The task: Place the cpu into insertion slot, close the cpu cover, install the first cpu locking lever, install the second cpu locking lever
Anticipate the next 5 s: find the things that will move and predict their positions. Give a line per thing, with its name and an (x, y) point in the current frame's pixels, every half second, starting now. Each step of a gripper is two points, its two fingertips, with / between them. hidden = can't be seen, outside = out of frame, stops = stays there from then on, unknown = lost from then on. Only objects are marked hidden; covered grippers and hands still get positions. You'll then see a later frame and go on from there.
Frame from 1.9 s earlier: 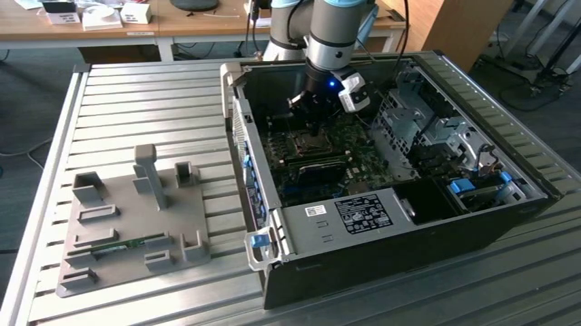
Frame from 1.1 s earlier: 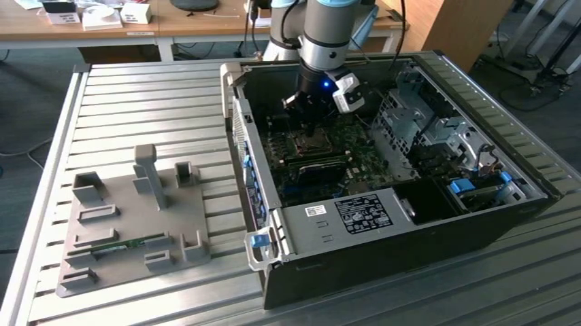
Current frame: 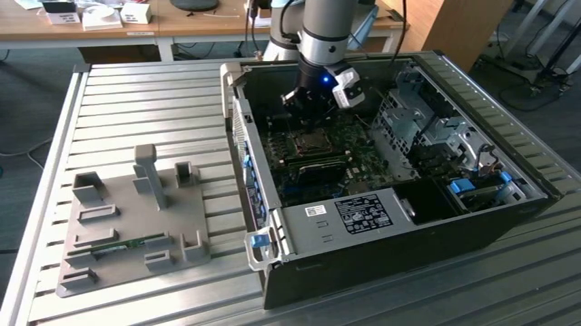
gripper: (310, 129)/(309, 129) (303, 130)/(302, 130) (299, 128)/(299, 128) (299, 127)/(299, 127) (293, 128)/(293, 128) (291, 128)/(290, 128) (290, 128)/(289, 128) (289, 127)/(289, 127) (288, 125)/(288, 125) stops

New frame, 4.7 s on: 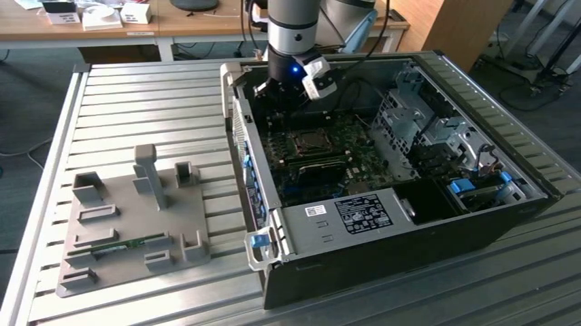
metal CPU locking lever: (281, 125) (281, 125) (281, 125) (281, 125) (281, 125) (281, 125) (281, 125) (283, 123) (289, 121) (295, 120) (299, 121)
gripper: (288, 122)/(288, 122) (286, 122)/(286, 122) (285, 120)/(285, 120) (283, 119)/(283, 119) (282, 118)/(282, 118) (281, 116)/(281, 116) (280, 114)/(280, 114) (283, 114)/(283, 114) (289, 113)/(289, 113) (297, 112)/(297, 112) (300, 111)/(300, 111)

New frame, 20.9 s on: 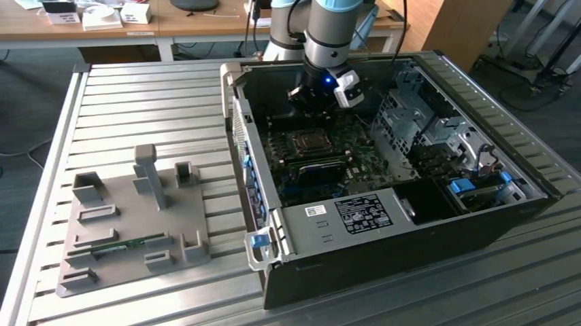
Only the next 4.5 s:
gripper: (313, 120)/(313, 120) (314, 121)/(314, 121) (314, 123)/(314, 123) (315, 126)/(315, 127) (316, 131)/(316, 131) stops

